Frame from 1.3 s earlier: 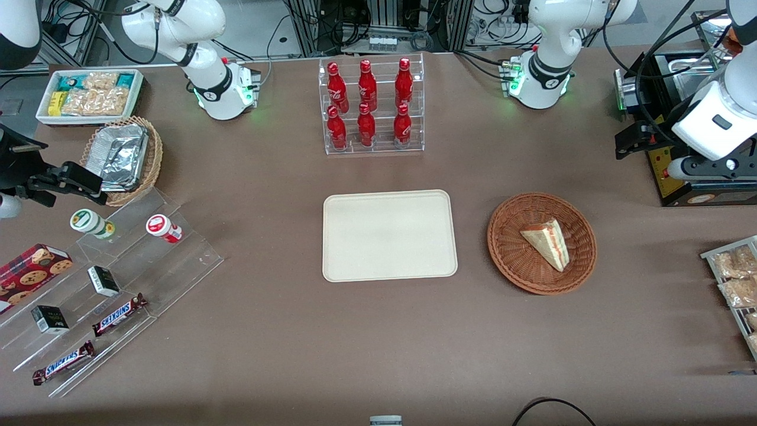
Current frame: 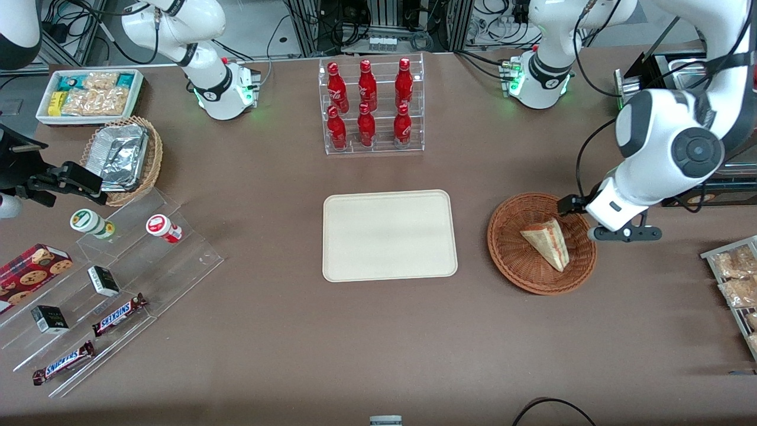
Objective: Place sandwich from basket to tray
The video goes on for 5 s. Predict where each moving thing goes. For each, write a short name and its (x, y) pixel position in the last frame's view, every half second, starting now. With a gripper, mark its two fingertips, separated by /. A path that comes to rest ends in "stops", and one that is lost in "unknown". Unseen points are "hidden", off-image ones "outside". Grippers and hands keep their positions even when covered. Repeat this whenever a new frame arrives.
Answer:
triangular sandwich: (546, 243) (546, 243) (546, 243) (546, 243) (546, 243) (549, 243) (544, 234) (482, 235) (428, 237) (398, 236) (392, 238)
gripper: (564, 213)/(601, 213) (548, 230)/(579, 218) (541, 237)/(564, 214) (539, 241)/(560, 219) (536, 244)/(554, 225) (545, 236)/(549, 231) (546, 223)/(552, 219) (478, 220)/(483, 217) (422, 220)/(427, 218) (392, 221)/(397, 219) (386, 226)/(392, 224)

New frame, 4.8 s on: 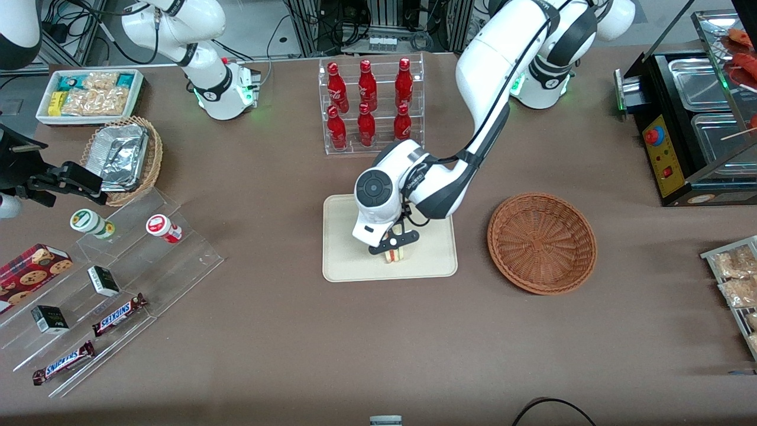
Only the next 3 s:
gripper: (386, 224)/(391, 223) (383, 228)/(394, 224) (367, 224)/(400, 214) (401, 209)/(437, 201) (472, 219)/(511, 212) (539, 202)/(581, 198) (590, 163)/(635, 161)

